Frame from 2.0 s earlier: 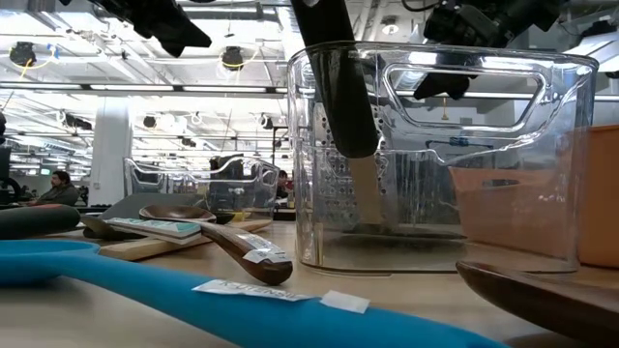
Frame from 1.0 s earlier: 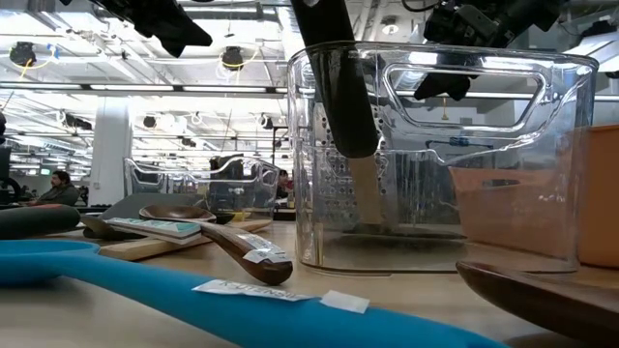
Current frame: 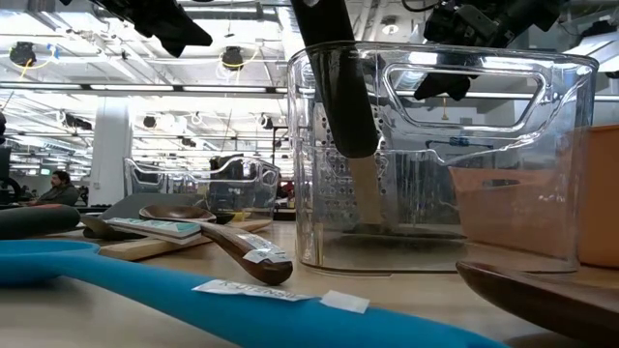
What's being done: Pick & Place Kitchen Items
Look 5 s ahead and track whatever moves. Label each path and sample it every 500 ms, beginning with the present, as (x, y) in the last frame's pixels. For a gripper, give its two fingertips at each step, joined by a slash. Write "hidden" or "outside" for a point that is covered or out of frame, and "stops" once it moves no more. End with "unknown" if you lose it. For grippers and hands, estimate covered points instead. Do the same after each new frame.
robot's left gripper: (210, 41)/(210, 41) (210, 41)/(210, 41) (210, 41)/(210, 41) (210, 41)/(210, 41) (210, 41)/(210, 41) (211, 40)/(211, 40) (211, 40)/(211, 40) (212, 38)/(212, 38) (223, 3)/(223, 2) outside (209, 40)/(209, 40)

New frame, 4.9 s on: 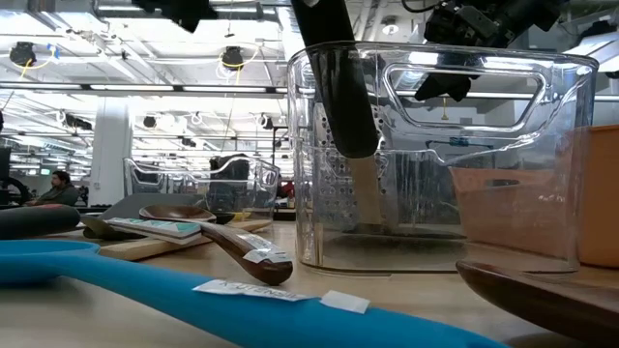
green-handled knife: hidden hidden hidden hidden hidden hidden hidden hidden hidden (26, 167) (73, 98)
robot's left gripper: (216, 19)/(215, 19) (179, 63)/(178, 63) (89, 111)/(88, 111) (27, 163)/(26, 163) (32, 184)/outside (11, 189)/outside (9, 193)/outside outside outside outside (95, 91)/(93, 91)
robot's right gripper: (416, 98)/(416, 98) (416, 98)/(416, 98) (411, 94)/(411, 94) (410, 93)/(410, 93) (406, 113)/(406, 113) (394, 152)/(394, 152) (397, 102)/(397, 102) (403, 74)/(403, 74) stops

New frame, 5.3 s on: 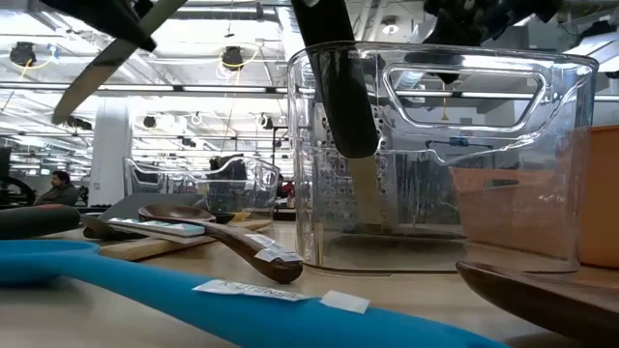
green-handled knife: (118, 53) (151, 42) (192, 40) (207, 31) (253, 15) (289, 15) (294, 10) (293, 6) hidden hidden hidden
robot's left gripper: (147, 42)/(146, 41) (186, 25)/(185, 24) (216, 28)/(216, 28) (228, 9)/(228, 8) outside outside outside outside outside outside outside
robot's right gripper: (406, 64)/(405, 64) (441, 18)/(441, 19) outside outside (531, 2)/(531, 2) (528, 13)/(528, 13) (527, 19)/(527, 19) (524, 20)/(524, 20) (470, 4)/(469, 4) (427, 2)/(427, 2) (389, 6)/(389, 6)

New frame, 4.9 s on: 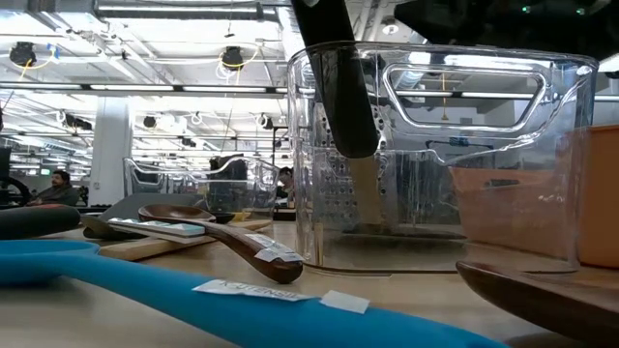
robot's right gripper: (394, 11)/(394, 11) outside outside outside outside outside outside outside outside outside outside

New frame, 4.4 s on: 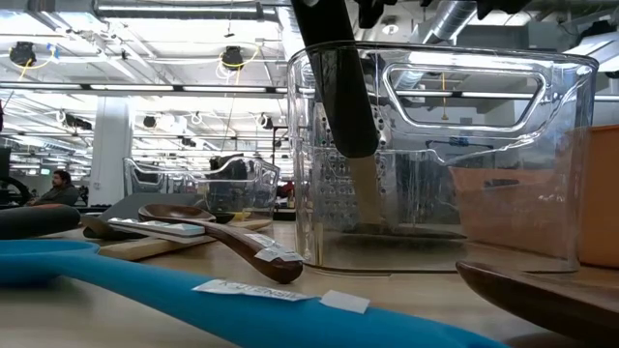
green-handled knife: hidden hidden hidden (464, 52) (501, 85) (529, 117) (527, 142) (524, 168) (522, 183) stops
robot's right gripper: outside outside (416, 24)/(416, 24) (482, 68)/(482, 68) (556, 105)/(556, 105) (607, 153)/(607, 153) (617, 196)/(617, 197) (568, 116)/(568, 125) (485, 29)/(483, 37) outside/(420, 0) outside

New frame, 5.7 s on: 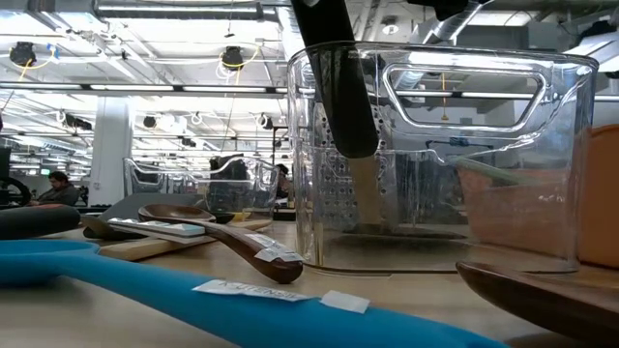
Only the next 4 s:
robot's right gripper: outside (420, 7)/(415, 12) (419, 6)/(415, 11) outside/(404, 6) (396, 10)/(395, 16) (401, 23)/(400, 29) (402, 30)/(401, 35) (410, 69)/(408, 73) (392, 57)/(392, 62)

